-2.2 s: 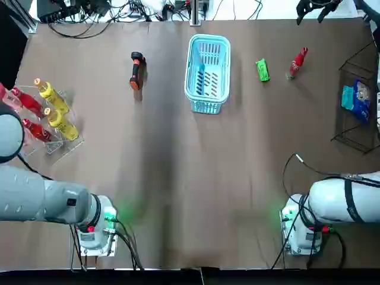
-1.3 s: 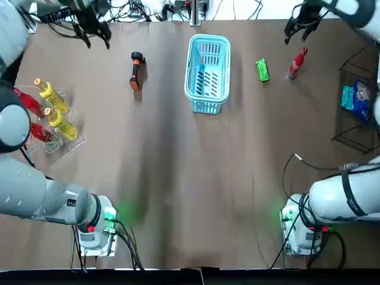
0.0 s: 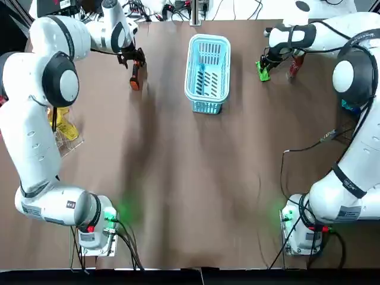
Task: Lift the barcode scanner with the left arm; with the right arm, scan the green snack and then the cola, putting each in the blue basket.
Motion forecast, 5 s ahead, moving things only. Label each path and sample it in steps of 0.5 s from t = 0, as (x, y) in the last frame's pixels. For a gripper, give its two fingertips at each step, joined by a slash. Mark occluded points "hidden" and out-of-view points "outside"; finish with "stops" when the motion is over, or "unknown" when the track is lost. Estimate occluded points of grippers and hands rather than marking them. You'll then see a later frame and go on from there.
black and orange barcode scanner: (137, 70) (137, 70) (136, 71) (135, 69) (131, 59) (133, 45) (146, 37) (164, 33) (180, 30) (174, 33) (168, 36)
green snack packet: (262, 70) (263, 70) (263, 69) (257, 53) (245, 37) (233, 35) (222, 38) (212, 42) (203, 46) (206, 49) (208, 52)
left gripper: (126, 68)/(142, 66) (128, 73)/(142, 71) (131, 74)/(140, 72) (130, 71)/(139, 70) (126, 61)/(136, 60) (127, 48)/(138, 46) (138, 42)/(150, 39) (156, 41)/(170, 35) (171, 41)/(186, 32) (166, 42)/(180, 35) (161, 43)/(174, 38)
right gripper: (260, 71)/(269, 71) (262, 72)/(268, 71) (263, 71)/(268, 70) (257, 54)/(261, 54) (245, 36)/(250, 38) (233, 33)/(238, 37) (222, 36)/(227, 40) (211, 40)/(217, 43) (202, 44)/(208, 45) (205, 47)/(211, 48) (208, 50)/(214, 51)

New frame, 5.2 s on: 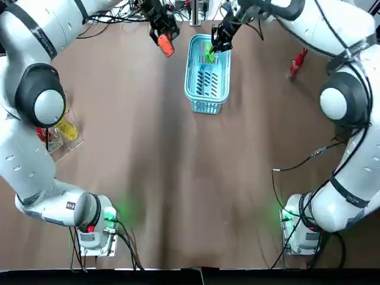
black and orange barcode scanner: (166, 37) (144, 42) (138, 51) (135, 60) (133, 64) (142, 53) (159, 42) (171, 35) (179, 38) (180, 34) (181, 31)
green snack packet: (210, 53) (206, 63) (208, 80) stops
red cola bottle: (296, 64) (296, 64) (296, 64) (296, 64) (296, 64) (296, 64) (296, 64) (296, 64) (296, 65) (284, 57) (273, 49)
left gripper: (159, 43)/(172, 39) (137, 45)/(149, 43) (132, 52)/(143, 52) (129, 61)/(139, 61) (128, 65)/(138, 65) (135, 57)/(146, 54) (150, 49)/(162, 44) (162, 44)/(176, 37) (170, 48)/(184, 40) (171, 45)/(185, 37) (172, 42)/(187, 33)
right gripper: (210, 52)/(215, 52) (205, 61)/(211, 62) (204, 49)/(214, 57) (244, 29)/(255, 38) (282, 23)/(296, 28) (302, 35)/(315, 37) (299, 50)/(312, 51) (298, 51)/(309, 52) (300, 52)/(306, 53) (289, 41)/(295, 41) (278, 30)/(285, 30)

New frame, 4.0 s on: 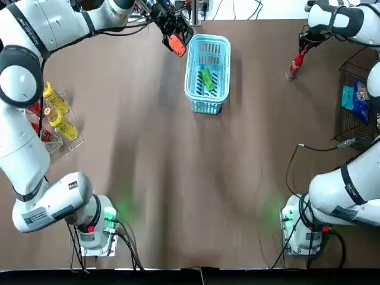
black and orange barcode scanner: (179, 38) (180, 34) (181, 31) (183, 31) (186, 34) (188, 37) (188, 42) (180, 46) (154, 49) (132, 57) (132, 71)
red cola bottle: (296, 65) (284, 57) (273, 49) (254, 46) (230, 46) (214, 46) (214, 46) (212, 51) (208, 67) (205, 81) (206, 83)
left gripper: (170, 48)/(184, 40) (171, 45)/(185, 37) (172, 42)/(187, 33) (174, 43)/(189, 34) (177, 48)/(193, 38) (179, 51)/(195, 42) (179, 54)/(195, 46) (171, 56)/(186, 49) (146, 56)/(159, 52) (125, 59)/(136, 58) (126, 71)/(137, 71)
right gripper: (300, 52)/(306, 53) (289, 41)/(295, 41) (278, 30)/(285, 30) (259, 26)/(266, 25) (235, 27)/(243, 26) (220, 27)/(227, 26) (220, 27)/(227, 26) (217, 33)/(225, 32) (210, 51)/(217, 50) (203, 69)/(210, 68) (204, 72)/(211, 71)

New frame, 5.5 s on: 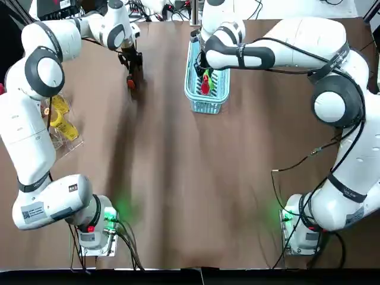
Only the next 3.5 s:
left gripper: (126, 69)/(141, 70) (115, 55)/(133, 54) (102, 27)/(120, 33) (88, 17)/(108, 19) (83, 19)/(107, 18) stops
right gripper: (199, 77)/(212, 75) (203, 65)/(220, 61) (236, 43)/(254, 40) (252, 33)/(271, 31) (272, 28)/(291, 28) (297, 18)/(317, 16) (302, 27)/(322, 25) (306, 26)/(326, 24)

